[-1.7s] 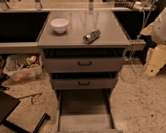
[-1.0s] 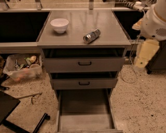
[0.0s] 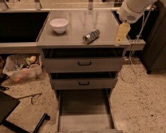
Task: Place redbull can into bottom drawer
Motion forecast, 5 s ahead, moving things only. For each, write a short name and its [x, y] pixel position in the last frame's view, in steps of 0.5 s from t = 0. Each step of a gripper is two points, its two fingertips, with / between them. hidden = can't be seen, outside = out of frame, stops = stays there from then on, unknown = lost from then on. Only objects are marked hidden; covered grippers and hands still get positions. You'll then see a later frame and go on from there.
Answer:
robot gripper with yellow fingers: [117, 45]/[117, 12] [116, 42]/[116, 9] [112, 36]/[110, 4] [109, 36]/[106, 4] [108, 36]/[102, 6] [105, 37]/[96, 9] [101, 39]/[89, 12] [100, 40]/[87, 14] [100, 42]/[87, 17] [99, 44]/[87, 20] [98, 44]/[86, 21]

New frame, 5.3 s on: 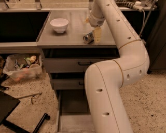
silver and blue Red Bull can: [92, 36] [92, 36] [92, 36] [92, 36] [94, 37] [95, 38] [96, 38] [96, 34] [99, 30] [99, 39] [99, 49]
robot gripper with yellow fingers: [97, 44]/[85, 21] [96, 46]/[85, 24] [95, 48]/[86, 29] [93, 47]/[87, 34] [93, 47]/[88, 36] [93, 46]/[88, 35] [93, 46]/[88, 35] [91, 40]/[88, 29] [91, 37]/[90, 25] [91, 46]/[90, 34] [92, 55]/[91, 43]

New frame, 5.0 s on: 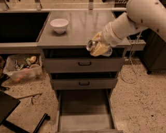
silver and blue Red Bull can: [99, 49] [104, 68] [103, 77] [101, 82] [98, 88] [94, 95] [92, 98] [92, 101] [91, 107] [89, 113] [87, 115]
robot gripper with yellow fingers: [92, 55]/[91, 43] [96, 74]/[95, 62] [97, 82]/[95, 71] [95, 87]/[93, 76] [92, 94]/[90, 83] [89, 100]/[87, 90] [88, 103]/[86, 94] [87, 105]/[86, 96] [87, 111]/[86, 102] [85, 117]/[84, 109] [83, 119]/[82, 111]

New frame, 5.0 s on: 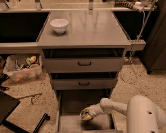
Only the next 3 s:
silver and blue Red Bull can: [87, 115] [86, 116] [85, 117] [85, 116] [85, 116] [84, 116] [83, 116]
robot gripper with yellow fingers: [83, 119]/[82, 111] [82, 120]/[81, 112] [80, 121]/[79, 113] [81, 121]/[80, 113] [81, 121]/[80, 113] [81, 121]/[80, 111] [84, 126]/[81, 106]

